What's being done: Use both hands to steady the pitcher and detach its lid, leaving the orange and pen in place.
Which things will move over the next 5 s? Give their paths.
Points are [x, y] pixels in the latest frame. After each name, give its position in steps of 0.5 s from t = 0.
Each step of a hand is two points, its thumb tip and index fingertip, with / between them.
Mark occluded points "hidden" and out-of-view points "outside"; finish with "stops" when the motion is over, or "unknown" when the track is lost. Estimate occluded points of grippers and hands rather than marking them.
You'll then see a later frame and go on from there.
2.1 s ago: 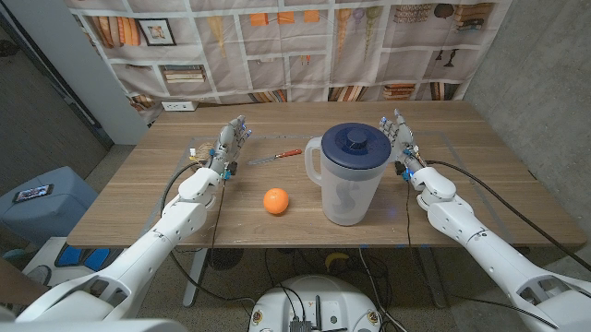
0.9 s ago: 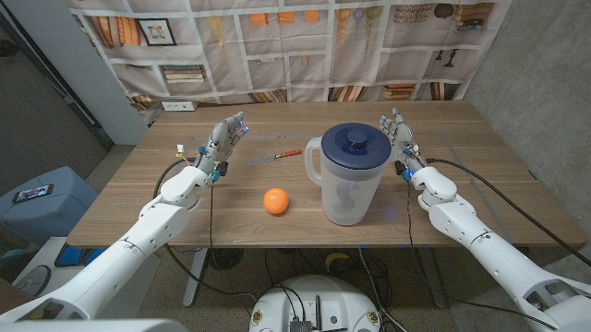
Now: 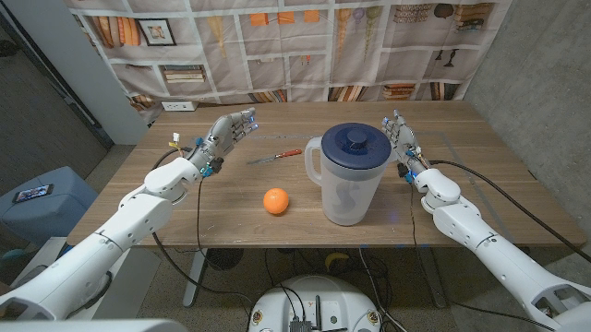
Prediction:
left robot hand: [248, 115]/[253, 110] [258, 117]/[264, 111] [265, 124]/[273, 117] [272, 132]/[283, 124] [280, 141]/[292, 130] [287, 151]/[301, 136] [292, 159]/[305, 140] [297, 166]/[309, 144] [304, 171]/[309, 147] [308, 169]/[308, 146] [309, 166]/[306, 145]

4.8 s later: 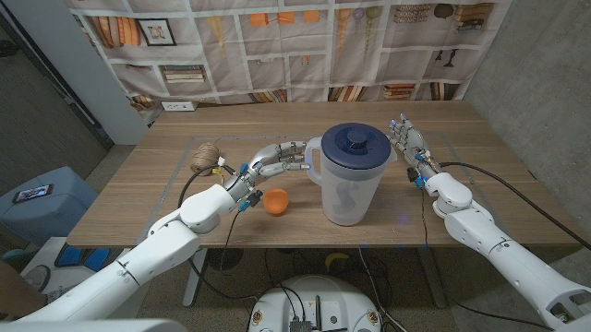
translucent plastic pitcher: [350, 178] [350, 178] [350, 178] [349, 178] [349, 177] [350, 176] [351, 172] [350, 169] [347, 167] stops
dark blue pitcher lid: [356, 148] [356, 148] [355, 148] [355, 148] [355, 148] [356, 147] [357, 142] [357, 139] stops
left robot hand: [309, 167]/[307, 145] [309, 165]/[306, 145] [308, 163]/[305, 146] [306, 161]/[304, 148] [306, 160]/[304, 148] [307, 159]/[306, 146] [307, 154]/[307, 142] [307, 152]/[307, 140] [305, 149]/[305, 138] stops
right robot hand: [388, 136]/[403, 115] [388, 138]/[403, 116] [389, 138]/[404, 117] [389, 138]/[404, 117] [390, 138]/[404, 117] [391, 138]/[404, 118] [392, 137]/[405, 117] [395, 136]/[407, 114] [399, 134]/[409, 112] [404, 131]/[410, 111] [410, 129]/[411, 110]

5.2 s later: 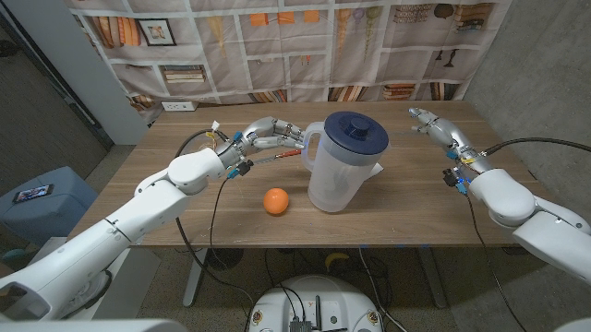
right robot hand: [412, 128]/[411, 110] [412, 121]/[407, 104] [397, 110]/[404, 100] [389, 112]/[396, 95] [381, 115]/[387, 91] [376, 119]/[377, 90] [372, 125]/[368, 92] [372, 129]/[364, 100] [373, 132]/[363, 105] [374, 136]/[362, 110] [375, 138]/[364, 114]

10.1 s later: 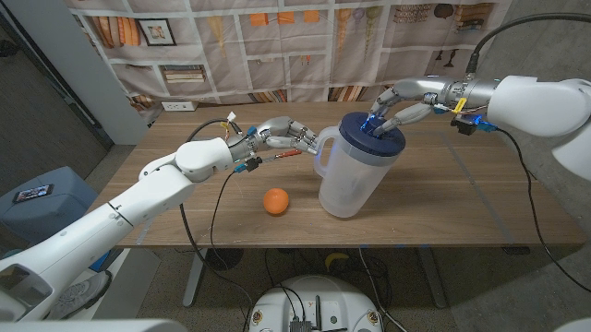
dark blue pitcher lid: [371, 137] [372, 136] [372, 135] [371, 132] [370, 129] [368, 126] [366, 123] [366, 116] [367, 110] [369, 105] [371, 100]
left robot hand: [316, 152]/[318, 141] [316, 153]/[318, 142] [316, 154]/[318, 143] [315, 155]/[317, 144] [314, 155]/[315, 144] [313, 155]/[314, 144] [311, 157]/[312, 145] [310, 158]/[312, 145] [308, 158]/[311, 145] [306, 155]/[309, 142] [304, 153]/[307, 139]
right robot hand: [375, 134]/[368, 116] [376, 131]/[370, 116] [376, 130]/[370, 115] [376, 127]/[371, 112] [376, 123]/[370, 110] [373, 121]/[368, 107] [370, 116]/[367, 101] [370, 109]/[367, 94] [371, 103]/[368, 88] [372, 99]/[370, 84] [374, 94]/[371, 79]

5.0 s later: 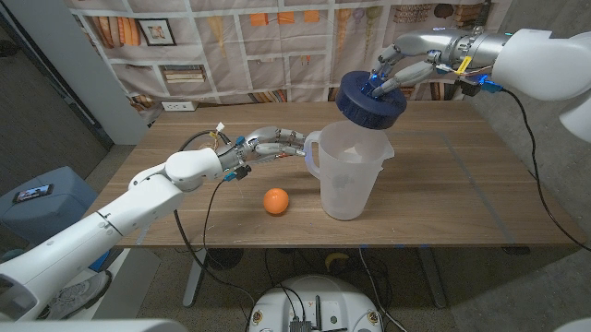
dark blue pitcher lid: [371, 100] [375, 95] [380, 91] [384, 89] [388, 89] [392, 96] [395, 105] [396, 112] [398, 118] [399, 125] [400, 129]
left robot hand: [304, 153]/[307, 139] [299, 149]/[305, 135] [295, 145]/[302, 131] [288, 138]/[295, 125] [276, 128]/[283, 116] [265, 121]/[271, 110] [257, 118]/[262, 110] [250, 119]/[254, 111] [245, 119]/[247, 111] [240, 118]/[243, 111] [238, 117]/[240, 110]
right robot hand: [374, 94]/[371, 79] [377, 89]/[376, 74] [380, 84]/[380, 69] [384, 81]/[385, 67] [388, 83]/[389, 68] [391, 91]/[393, 76] [394, 100]/[397, 86] [396, 107]/[398, 93] [397, 113]/[400, 99] [399, 119]/[401, 107] [399, 124]/[401, 112]

